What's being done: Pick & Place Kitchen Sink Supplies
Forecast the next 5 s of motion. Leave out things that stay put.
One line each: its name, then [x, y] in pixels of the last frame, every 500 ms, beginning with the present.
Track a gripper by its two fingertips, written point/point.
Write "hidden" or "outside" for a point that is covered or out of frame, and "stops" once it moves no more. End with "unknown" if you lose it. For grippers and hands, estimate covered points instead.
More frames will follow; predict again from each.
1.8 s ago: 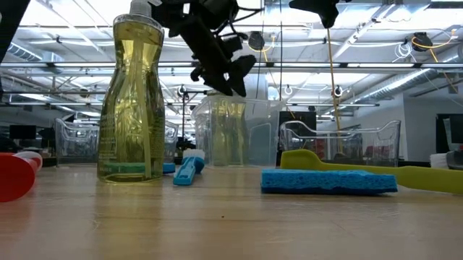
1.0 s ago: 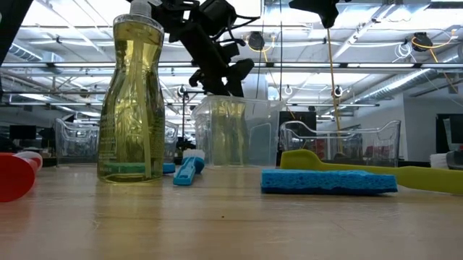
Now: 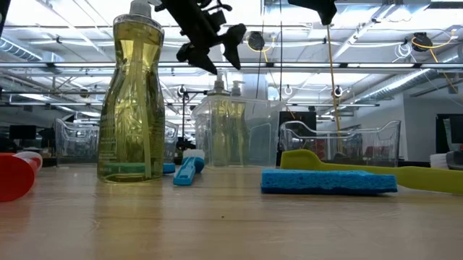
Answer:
robot's left gripper: [218, 75]/[240, 70] [217, 85]/[240, 80] [216, 89]/[235, 86] [220, 88]/[226, 87] [215, 89]/[227, 88] [209, 88]/[223, 89] [212, 87]/[225, 87] [214, 88]/[224, 88] [214, 88]/[222, 88] [206, 88]/[214, 89] [216, 87]/[224, 87]

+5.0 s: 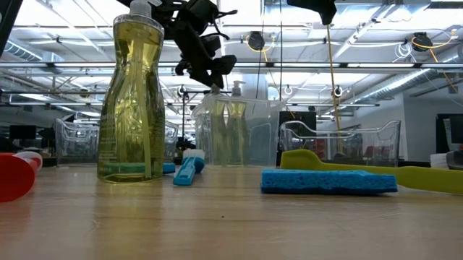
robot's left gripper: [216, 87]/[224, 87] [219, 89]/[225, 90] [216, 87]/[227, 90] [210, 58]/[225, 60] outside outside [123, 2]/outside [123, 17]/outside [134, 30]/[146, 11] [143, 34]/[156, 21] [150, 48]/[161, 38]

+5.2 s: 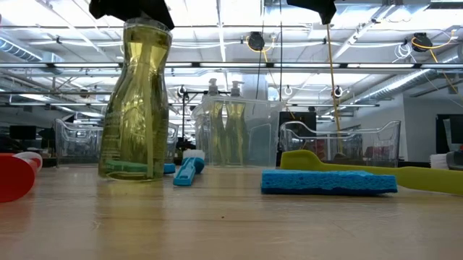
yellow soap pump bottle: [139, 97] [119, 74] [194, 12] [210, 17] [232, 43] [243, 93] [235, 118] [230, 119] stops
robot's left gripper: [151, 45]/[158, 38] [151, 16]/[157, 7] outside outside [240, 2]/outside [250, 37]/[255, 32] [255, 37]/[255, 36] [256, 37]/[257, 36] [247, 22]/[248, 20] outside outside
robot's right gripper: outside outside outside outside outside/[289, 0] outside/[289, 0] outside/[289, 0] outside/[289, 0] outside/[285, 9] [258, 30]/[258, 37] [232, 51]/[234, 57]

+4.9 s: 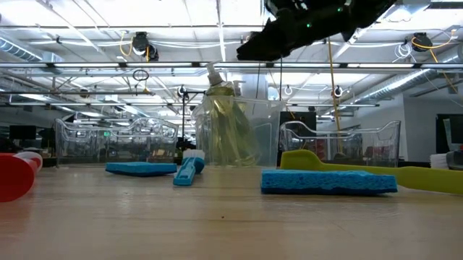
yellow soap pump bottle: [231, 119] [231, 119] [231, 119] [231, 119] [232, 119] [236, 117] [242, 115] [245, 120] stops
robot's right gripper: [237, 50]/[239, 56] [224, 60]/[225, 64] [212, 72]/[213, 75] [208, 76]/[210, 78] [210, 77]/[211, 77] [225, 66]/[228, 66] [236, 67]/[241, 69] [241, 79]/[246, 80] [242, 81]/[249, 84] [254, 75]/[265, 77] [289, 56]/[296, 60]

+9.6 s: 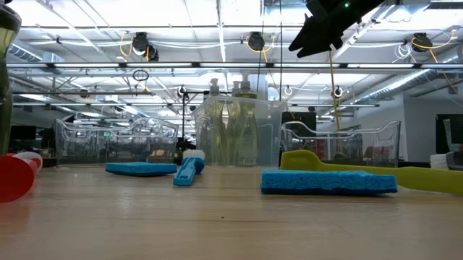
yellow soap pump bottle: [0, 87] [1, 87] [1, 88] [2, 88] [2, 89] [3, 89] [2, 88] [17, 27] [103, 15] [188, 4] [219, 14]
robot's left gripper: outside outside outside outside [9, 14]/outside [27, 24]/[17, 6] [20, 18]/[15, 6] outside outside outside outside
robot's right gripper: [291, 49]/[299, 56] [291, 49]/[299, 56] [291, 49]/[299, 56] [291, 49]/[299, 56] [290, 49]/[299, 56] [290, 49]/[299, 56] [290, 48]/[299, 56] [290, 48]/[299, 56] [290, 48]/[299, 56] [288, 44]/[295, 52] outside/[275, 7]

